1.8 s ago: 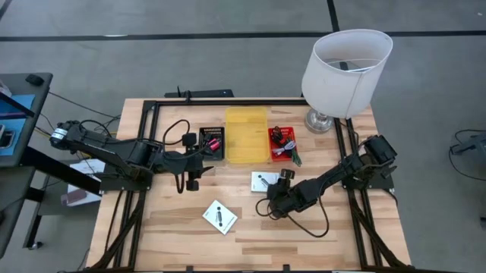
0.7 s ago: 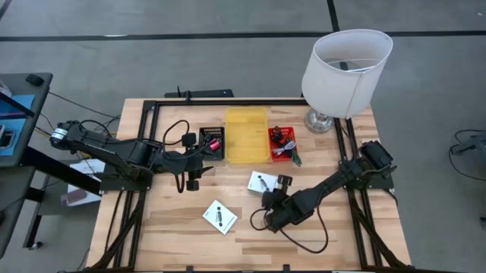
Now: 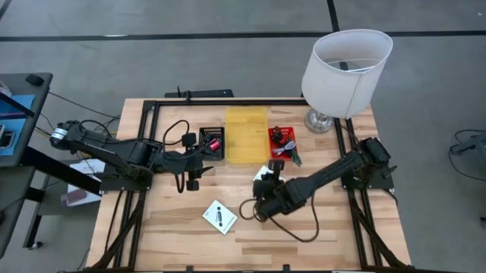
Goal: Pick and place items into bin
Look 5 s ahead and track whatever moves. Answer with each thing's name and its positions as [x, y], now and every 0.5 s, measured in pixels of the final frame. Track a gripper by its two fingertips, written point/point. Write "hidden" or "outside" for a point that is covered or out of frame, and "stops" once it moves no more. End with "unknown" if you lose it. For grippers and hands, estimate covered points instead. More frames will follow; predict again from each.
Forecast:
white product box: [268, 179] [268, 179] [268, 179] [268, 180] [266, 181] [265, 183] [263, 182] [260, 166] [260, 160] [258, 167] [256, 167]
yellow plastic bin: [247, 135] [247, 135] [247, 135] [247, 135] [246, 131] [246, 128] stops
robot's right gripper: [262, 175]/[262, 175] [260, 176]/[260, 176] [265, 197]/[268, 187] [271, 197]/[275, 186] [272, 192]/[275, 184] [263, 186]/[263, 186] [270, 194]/[270, 194] [260, 162]/[260, 162] [254, 155]/[254, 155] [249, 180]/[253, 170] [249, 185]/[254, 175]

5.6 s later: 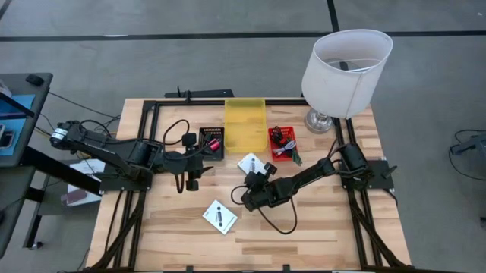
white product box: [254, 167] [256, 172] [257, 177] [259, 181] [260, 183] [260, 184] [260, 185] [260, 185] [264, 182] [268, 184] [269, 187]
robot's right gripper: [254, 182]/[254, 181] [256, 193]/[256, 193] [257, 196]/[257, 196] [256, 188]/[256, 188] [257, 188]/[257, 188] [259, 202]/[264, 190] [262, 206]/[264, 193] [267, 205]/[267, 192] [265, 197]/[265, 195] [264, 196]/[264, 196] [263, 202]/[263, 202]

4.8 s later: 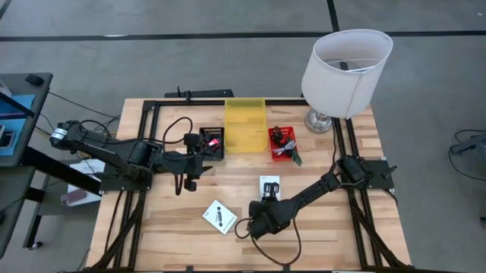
white product box: [270, 189] [267, 184] [255, 157] [249, 127] [247, 120] [246, 125] stops
robot's right gripper: [265, 201]/[265, 201] [262, 197]/[262, 197] [251, 171]/[251, 171] [243, 139]/[243, 139] [244, 125]/[244, 125] [246, 133]/[246, 122] [251, 166]/[248, 156] [244, 204]/[240, 194] [239, 225]/[233, 216] [238, 224]/[231, 215] [234, 226]/[228, 217]

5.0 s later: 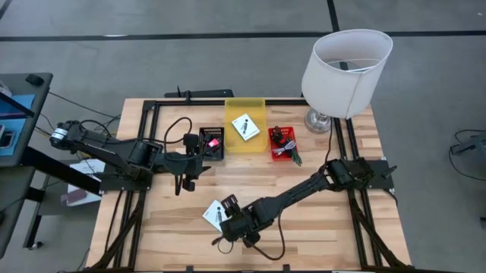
white product box: [219, 217] [217, 216] [217, 212] [226, 205] [240, 195] stops
robot's right gripper: [234, 226]/[228, 217] [231, 228]/[226, 220] [228, 224]/[228, 223] [240, 218]/[240, 218] [240, 188]/[240, 188] [248, 202]/[247, 200] [234, 200]/[235, 191] [228, 194]/[229, 186] [227, 199]/[230, 190] [230, 209]/[232, 198] [243, 215]/[243, 204]

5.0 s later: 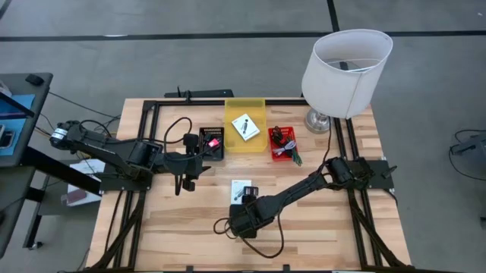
white product box: [241, 193] [240, 187] [247, 187] [253, 190] [254, 192] [254, 192] [253, 189] [258, 193] [263, 189] [260, 169] [251, 139]
robot's right gripper: [243, 215]/[243, 204] [245, 206]/[246, 198] [246, 201]/[246, 201] [252, 205]/[252, 205] [251, 208]/[251, 208] [247, 210]/[251, 202] [255, 206]/[258, 199] [256, 205]/[256, 205] [260, 204]/[260, 204] [258, 186]/[258, 186] [248, 151]/[248, 151]

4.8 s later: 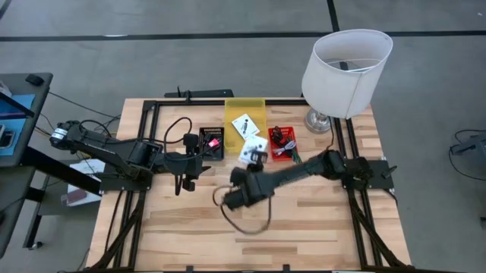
white product box: [253, 150] [249, 121] [251, 127] [253, 132] stops
robot's left gripper: [211, 156]/[211, 166] [211, 156]/[211, 166] [211, 155]/[211, 165] [211, 156]/[211, 166] [216, 155]/[217, 165] [189, 171]/[186, 183] [179, 188]/[174, 198] [181, 197]/[175, 206] [184, 195]/[178, 205] stops
robot's right gripper: [252, 165]/[252, 165] [248, 135]/[248, 135] [245, 138]/[246, 134] [257, 156]/[259, 151] [237, 202]/[237, 196] [244, 241]/[241, 234] [282, 234]/[278, 228] [304, 229]/[300, 224] [297, 230]/[292, 226] [326, 237]/[318, 238] [405, 211]/[396, 213]

